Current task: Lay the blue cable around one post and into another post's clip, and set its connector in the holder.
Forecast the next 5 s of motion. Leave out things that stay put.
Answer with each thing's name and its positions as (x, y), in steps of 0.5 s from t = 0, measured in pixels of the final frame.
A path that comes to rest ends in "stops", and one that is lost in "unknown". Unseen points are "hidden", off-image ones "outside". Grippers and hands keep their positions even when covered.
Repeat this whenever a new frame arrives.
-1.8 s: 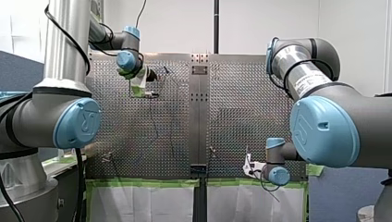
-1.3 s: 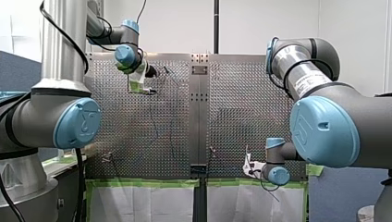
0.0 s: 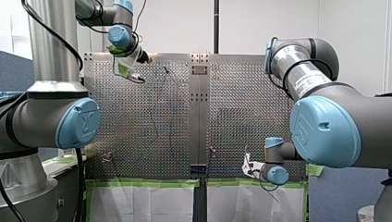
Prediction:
robot's left gripper: (144, 60) (140, 49) (138, 40) (144, 49) (145, 48) (147, 48) (147, 48) (147, 47) stops

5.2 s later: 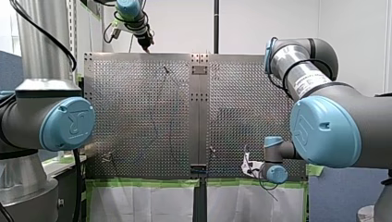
blue cable: (183, 169) (183, 169) (182, 169) (181, 169) (180, 168) (179, 165) (178, 163) (176, 161) (175, 159) stops
robot's left gripper: (149, 45) (149, 45) (156, 47) (170, 62) (176, 91) (181, 120) (176, 151) (165, 164) (167, 166) (167, 157) (179, 159)
robot's right gripper: (256, 167) (256, 167) (257, 168) (255, 168) (256, 161) (253, 149) (247, 146) (243, 136) (237, 136) (232, 136) (227, 131)

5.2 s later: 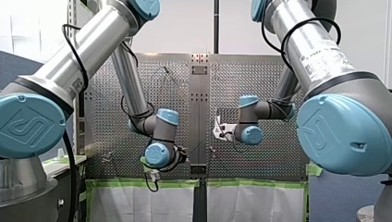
robot's left gripper: (183, 155) (192, 143) (195, 137) (199, 148) (196, 147) (197, 146) (195, 144) (197, 144) (202, 153) (198, 154) (199, 156)
robot's right gripper: (227, 129) (223, 129) (223, 128) (223, 125) (222, 127) (221, 124) (221, 125) (224, 126) (232, 136) (239, 149) (241, 152)

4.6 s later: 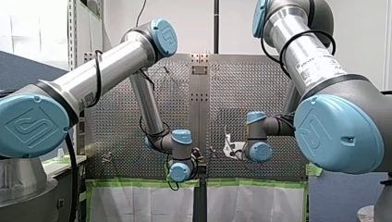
robot's right gripper: (240, 149) (241, 152) (242, 154) (247, 156) (248, 157) (252, 158) (249, 156) (250, 154) stops

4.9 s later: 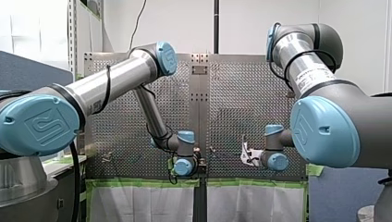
blue cable: (182, 163) (182, 163) (183, 162) (183, 160) (183, 158) (183, 155) stops
robot's left gripper: (199, 157) (204, 157) (199, 156) (202, 158) (205, 158) (204, 148) (207, 148) stops

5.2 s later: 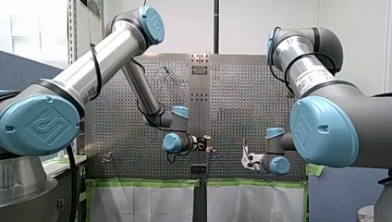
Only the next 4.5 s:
robot's left gripper: (207, 145) (205, 146) (206, 145) (206, 136) (194, 110) (174, 92) (157, 77) (145, 66) (145, 79) (142, 68)

